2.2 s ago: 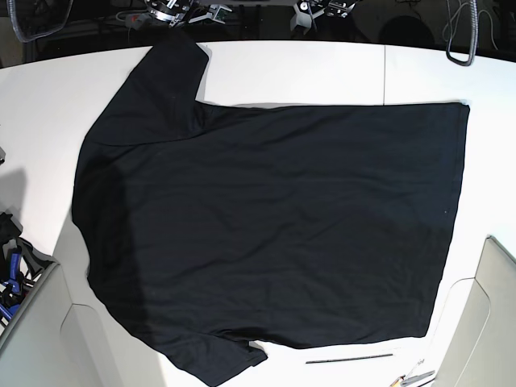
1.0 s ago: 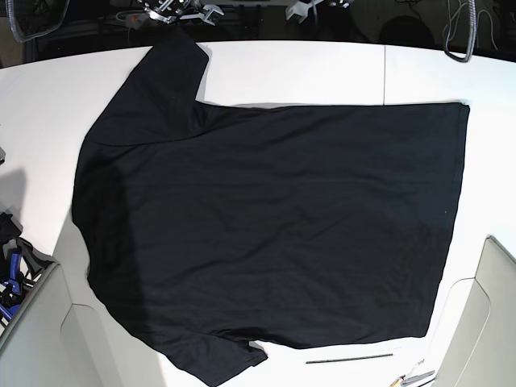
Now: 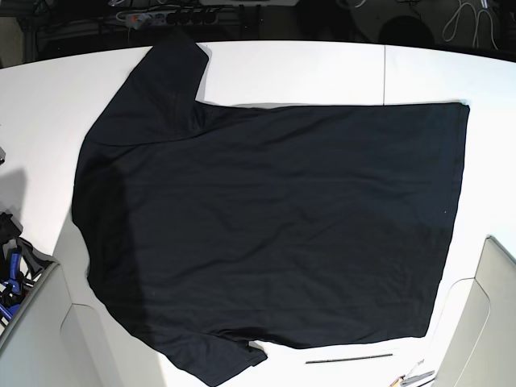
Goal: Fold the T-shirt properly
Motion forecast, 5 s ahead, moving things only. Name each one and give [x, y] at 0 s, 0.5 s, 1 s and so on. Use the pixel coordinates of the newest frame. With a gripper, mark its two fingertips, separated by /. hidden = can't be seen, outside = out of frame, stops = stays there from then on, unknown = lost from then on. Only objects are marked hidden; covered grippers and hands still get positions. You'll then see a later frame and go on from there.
robot's left gripper: outside outside outside outside [463, 41]/[446, 37] [470, 89]/[445, 83] [487, 118]/[465, 119] [481, 114]/[465, 119] [474, 116]/[458, 120] [455, 125]/[438, 128] [446, 124]/[444, 124]
robot's right gripper: outside outside outside [147, 16]/[136, 29] [113, 80]/[92, 91] [88, 80]/[71, 83] [94, 92]/[78, 92] [93, 95]/[78, 95] [122, 91]/[108, 91] [142, 92]/[128, 91] [143, 91]/[143, 91]

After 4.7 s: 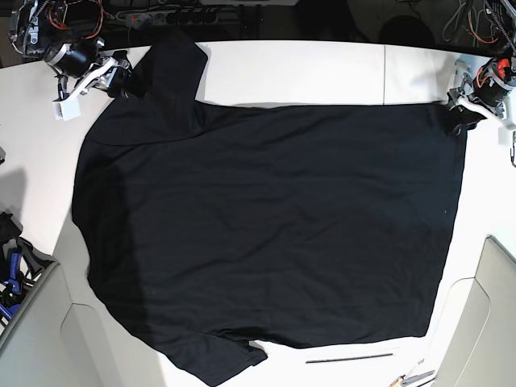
black T-shirt: [258, 219] [258, 220] [258, 230] [259, 253] [262, 265] [262, 270] stops
robot's left gripper: [455, 125]/[438, 128] [446, 126]/[444, 126] [457, 160]/[456, 160] [470, 202]/[468, 202] [456, 227]/[454, 227] [456, 231]/[455, 231] [462, 223]/[447, 227] [479, 211]/[460, 219] [472, 199]/[454, 210] [455, 207]/[437, 218] [443, 211]/[441, 212]
robot's right gripper: [142, 94]/[129, 93] [144, 91]/[144, 91] [109, 141]/[109, 141] [100, 198]/[99, 198] [122, 254]/[121, 254] [130, 277]/[126, 275] [137, 270]/[122, 265] [87, 240]/[73, 232] [84, 217]/[65, 204] [112, 229]/[92, 216] [111, 221]/[110, 221]

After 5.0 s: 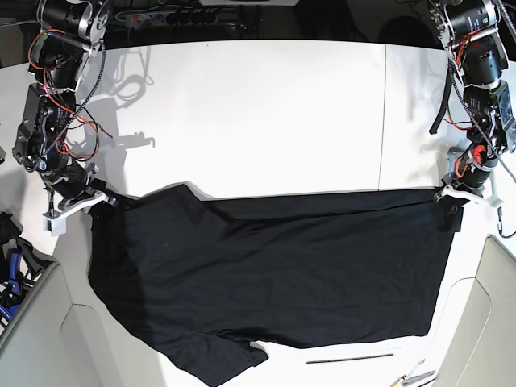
black T-shirt: [263, 269] [264, 250] [262, 225] [255, 193] [251, 173] stops
robot's left gripper: [443, 211]/[441, 212] [453, 207]/[451, 207] [462, 168]/[459, 168] [465, 133]/[463, 133] [458, 120]/[444, 120] [500, 141]/[485, 141] [492, 184]/[477, 185] [468, 222]/[449, 227] [457, 226]/[439, 234] [439, 237]/[422, 245] [436, 243]/[434, 244]
robot's right gripper: [111, 221]/[110, 221] [100, 210]/[99, 210] [86, 159]/[84, 158] [65, 117]/[64, 117] [64, 112]/[58, 111] [4, 162]/outside [32, 251]/[16, 242] [69, 237]/[54, 229] [77, 234]/[61, 226] [124, 249]/[109, 241] [120, 242]/[119, 241]

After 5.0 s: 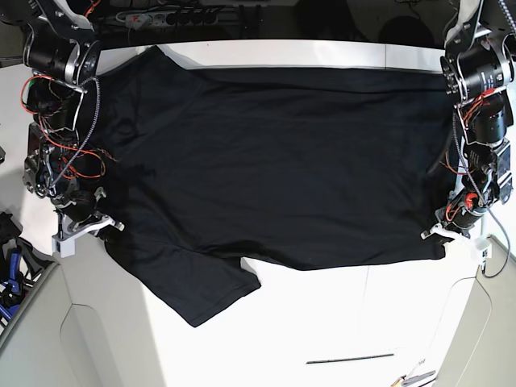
black T-shirt: [251, 173] [250, 174] [245, 148] [236, 131] [236, 129] [237, 127] [238, 124] [239, 122] [240, 119] [244, 111] [244, 111]
robot's left gripper: [436, 243]/[434, 244] [432, 252]/[431, 252] [453, 222]/[452, 222] [446, 175]/[445, 175] [441, 159]/[439, 158] [441, 159]/[440, 159] [440, 160]/[439, 159] [440, 160]/[439, 160] [457, 174]/[456, 173] [458, 145]/[457, 145] [468, 138]/[452, 131]
robot's right gripper: [120, 242]/[119, 241] [117, 254]/[115, 254] [83, 219]/[82, 218] [73, 169]/[72, 169] [78, 160]/[64, 157] [79, 228]/[64, 223] [159, 216]/[143, 215] [167, 211]/[165, 211] [103, 197]/[102, 198] [106, 126]/[104, 126] [112, 122]/[96, 122]

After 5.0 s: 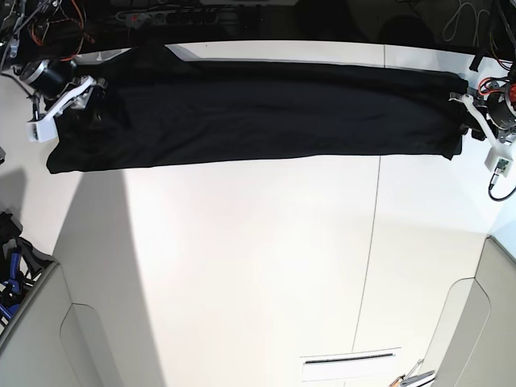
black T-shirt: [244, 111] [244, 111] [244, 111] [244, 111] [244, 111] [244, 111] [245, 113] [248, 115] [231, 116] [213, 116] [203, 116]
robot's left gripper: [468, 138]/[452, 131] [500, 136]/[475, 134] [489, 124]/[463, 127] [479, 133]/[455, 136] [467, 117]/[443, 119] [455, 114]/[432, 114] [447, 124]/[444, 124] [453, 131]/[450, 131] [465, 159]/[461, 158] [320, 140]/[317, 137] [253, 136]/[248, 133]
robot's right gripper: [112, 122]/[96, 122] [93, 153]/[78, 152] [122, 141]/[121, 141] [137, 127]/[137, 127] [136, 128]/[136, 128] [138, 129]/[137, 129] [139, 130]/[138, 130] [131, 140]/[131, 140] [113, 153]/[113, 153] [94, 153]/[87, 152] [57, 150]/[40, 147]

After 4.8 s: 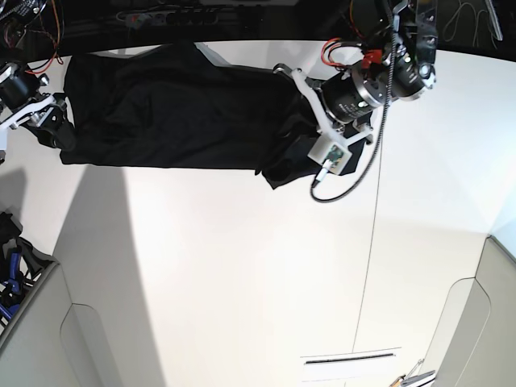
black T-shirt: [205, 116] [201, 115] [196, 115] [193, 114] [194, 115] [196, 116] [180, 123] [160, 151] [191, 157] [235, 153] [238, 154]
robot's left gripper: [275, 135]/[270, 132] [236, 134]/[216, 118] [225, 134]/[199, 112] [280, 161]/[252, 144] [304, 165]/[276, 151] [304, 165]/[276, 151] [315, 178]/[286, 158] [338, 127]/[311, 114] [308, 122]/[283, 110] [298, 120]/[273, 109] [335, 141]/[308, 129]
robot's right gripper: [70, 150]/[57, 147] [61, 134]/[47, 130] [58, 132]/[44, 127] [60, 128]/[42, 122] [94, 118]/[77, 113] [124, 125]/[107, 122] [101, 132]/[100, 132] [59, 181]/[58, 181] [146, 209]/[144, 210] [281, 117]/[260, 146] [285, 133]/[266, 166]

